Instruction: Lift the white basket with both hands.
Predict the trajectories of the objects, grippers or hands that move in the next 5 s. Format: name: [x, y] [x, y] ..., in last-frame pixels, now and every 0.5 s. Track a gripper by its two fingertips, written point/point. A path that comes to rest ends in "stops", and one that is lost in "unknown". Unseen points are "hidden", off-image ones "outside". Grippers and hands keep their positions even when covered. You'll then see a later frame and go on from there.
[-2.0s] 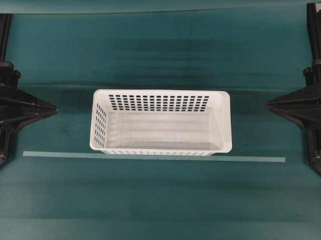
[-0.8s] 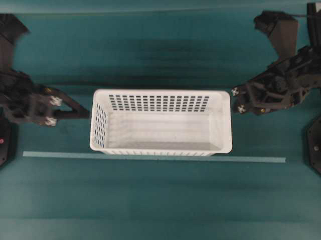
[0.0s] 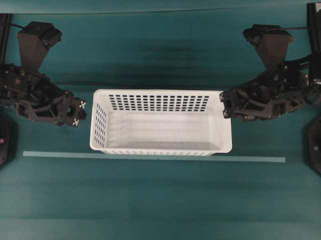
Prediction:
white plastic basket: [160, 122] [160, 122] [160, 122] [160, 122] [160, 122] [161, 122] [160, 119] [157, 107] [158, 95] [161, 84] [164, 72]
robot's left gripper: [88, 114]/[89, 114] [75, 111]/[102, 120] [85, 114]/[114, 122] [94, 119]/[122, 127] [96, 121]/[118, 127] [104, 124]/[110, 125] [102, 120]/[107, 122] [92, 108]/[98, 109] [85, 96]/[91, 97] [75, 77]/[81, 78] [78, 65]/[85, 67]
robot's right gripper: [228, 115]/[236, 114] [214, 119]/[246, 116] [202, 120]/[235, 120] [202, 125]/[234, 124] [206, 125]/[227, 124] [214, 125]/[221, 125] [217, 122]/[225, 122] [218, 111]/[227, 111] [224, 96]/[234, 96] [229, 88]/[239, 88] [241, 81]/[252, 81]

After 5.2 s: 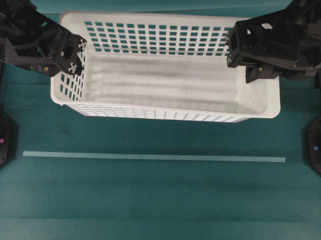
white plastic basket: [165, 67] [165, 66] [163, 76] [160, 92] [159, 103] [159, 112] [160, 119] [160, 123] stops
robot's left gripper: [79, 62]/[85, 64] [79, 61]/[85, 63] [81, 67]/[87, 69] [88, 90]/[94, 92] [96, 104]/[102, 105] [96, 111]/[102, 112] [102, 116]/[106, 117] [101, 118]/[105, 119] [103, 122]/[107, 123] [106, 122]/[109, 123] [108, 122]/[111, 123]
robot's right gripper: [245, 80]/[257, 80] [246, 80]/[258, 79] [244, 86]/[255, 86] [227, 105]/[237, 104] [222, 117]/[231, 116] [215, 122]/[224, 122] [214, 129]/[222, 129] [214, 131]/[222, 131] [215, 133]/[223, 132] [214, 133]/[222, 132] [213, 130]/[220, 130]

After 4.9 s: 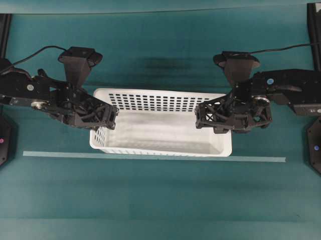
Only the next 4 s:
robot's left gripper: [107, 122]/[111, 123] [109, 122]/[112, 123] [101, 121]/[127, 128] [101, 121]/[127, 127] [92, 117]/[118, 123] [78, 106]/[102, 114] [59, 87]/[65, 104] [44, 78]/[38, 117] [34, 73]/[23, 120]
robot's right gripper: [213, 131]/[221, 130] [209, 129]/[216, 129] [192, 132]/[223, 125] [199, 134]/[230, 126] [206, 121]/[237, 116] [208, 109]/[238, 105] [214, 74]/[220, 62] [225, 115]/[226, 77] [261, 121]/[255, 70]

